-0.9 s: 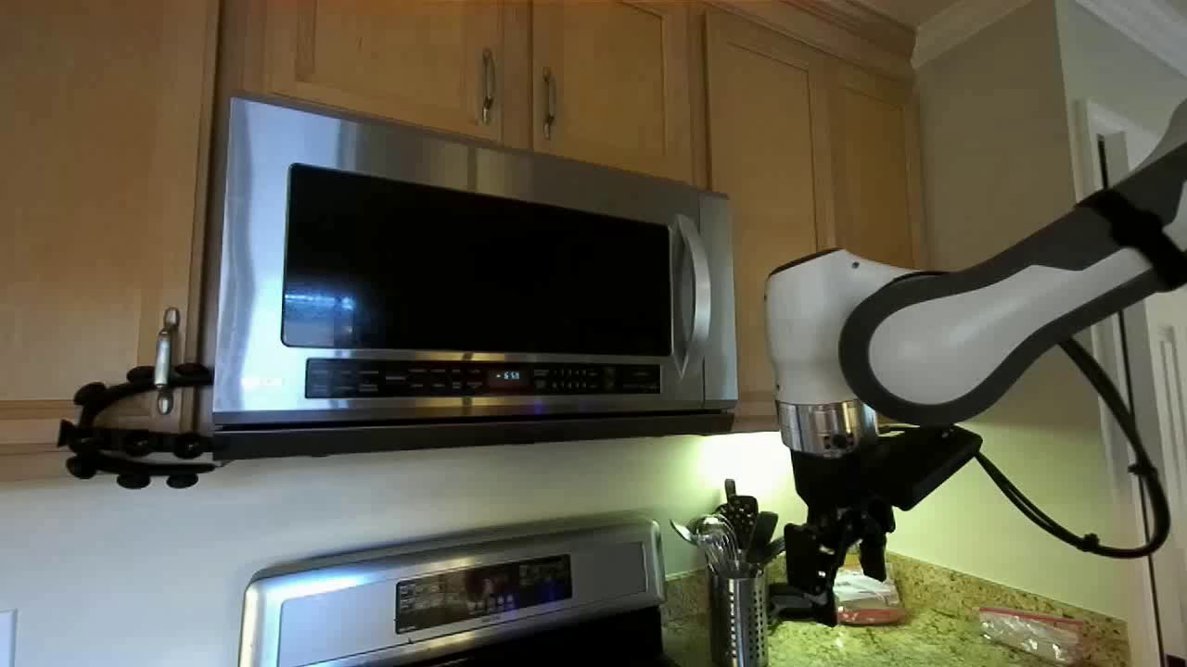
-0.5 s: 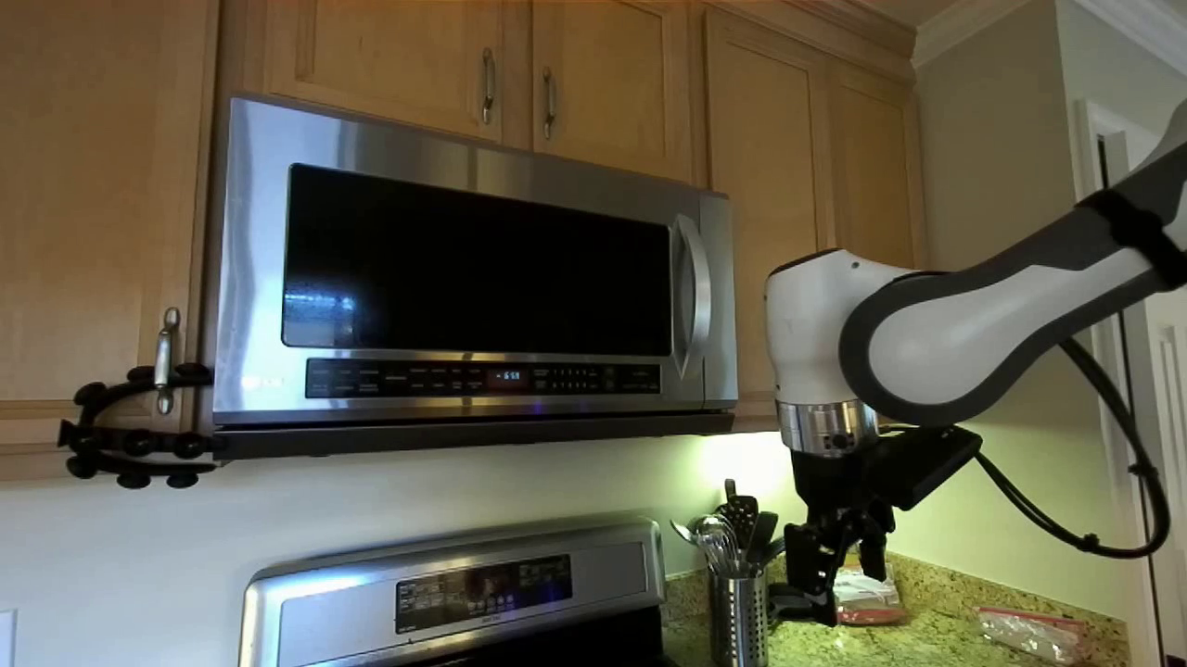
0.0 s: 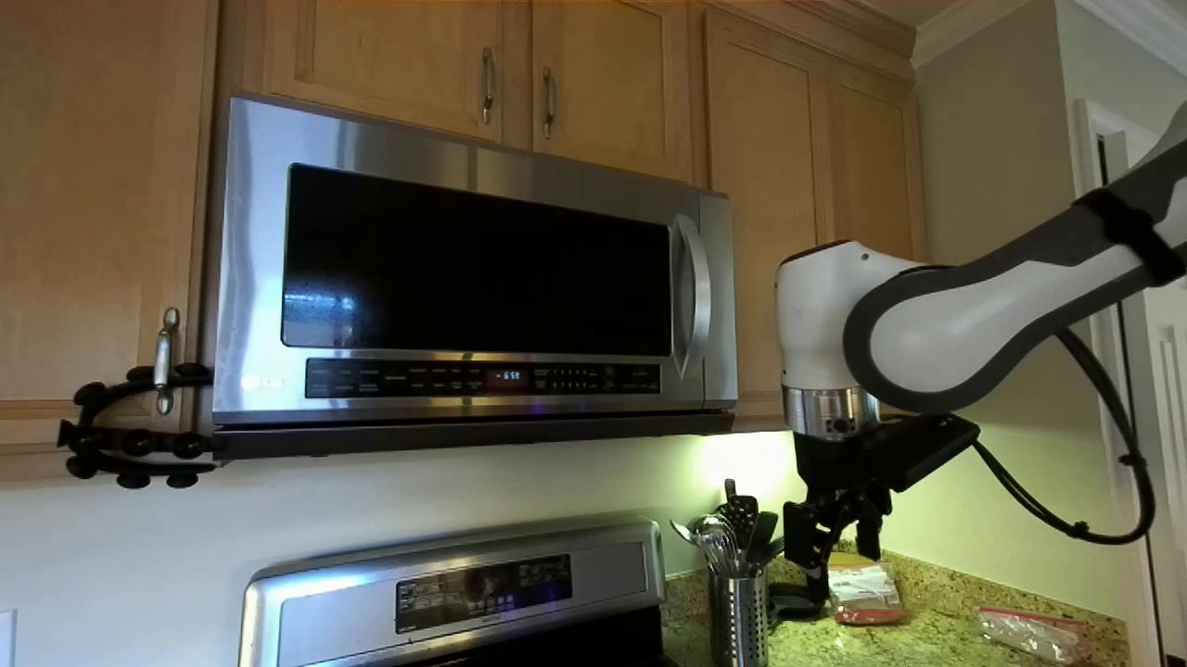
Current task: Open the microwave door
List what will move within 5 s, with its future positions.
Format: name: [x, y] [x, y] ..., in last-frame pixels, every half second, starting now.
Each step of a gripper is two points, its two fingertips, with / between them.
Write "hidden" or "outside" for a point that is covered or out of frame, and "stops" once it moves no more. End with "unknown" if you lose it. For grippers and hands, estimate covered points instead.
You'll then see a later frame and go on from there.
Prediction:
gripper: [867, 557]/[821, 593] [830, 467]/[780, 484] [799, 426]/[749, 435] [796, 420]/[746, 429] [776, 358]/[729, 363] [752, 338]/[708, 339] [732, 331]/[689, 331] [707, 315]/[677, 314] [703, 317]/[686, 317] [703, 317]/[686, 318] [720, 316]/[702, 320]

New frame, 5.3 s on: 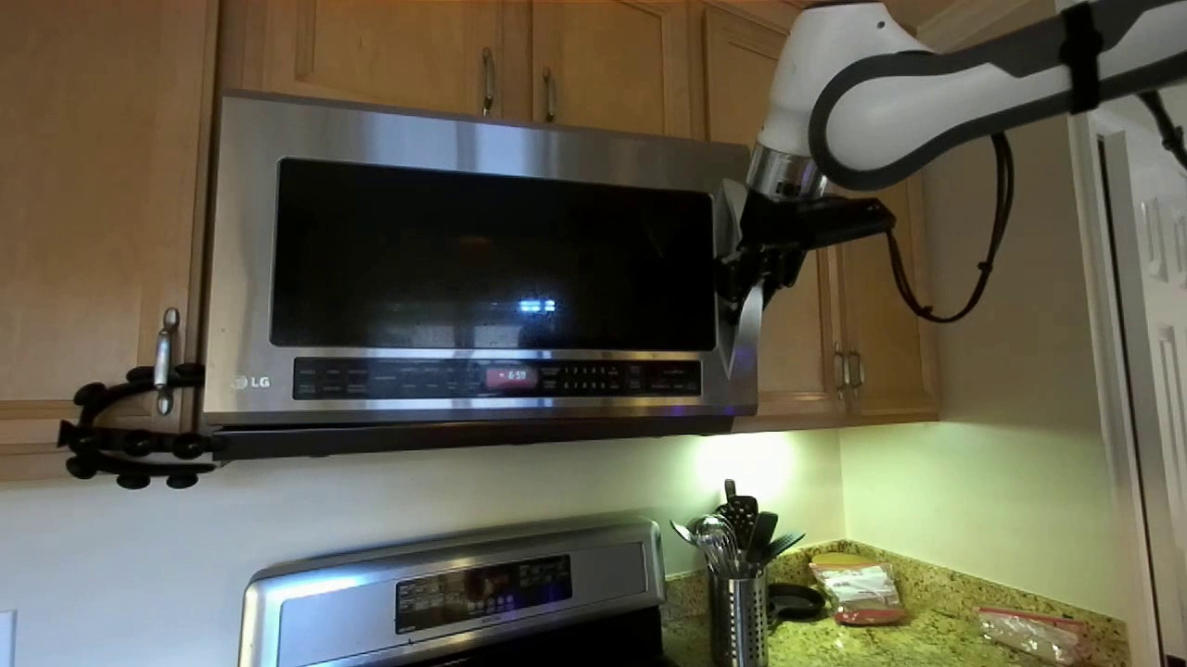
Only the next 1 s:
gripper: [753, 315]/[732, 322] [824, 371]/[784, 388] [865, 419]/[821, 429]

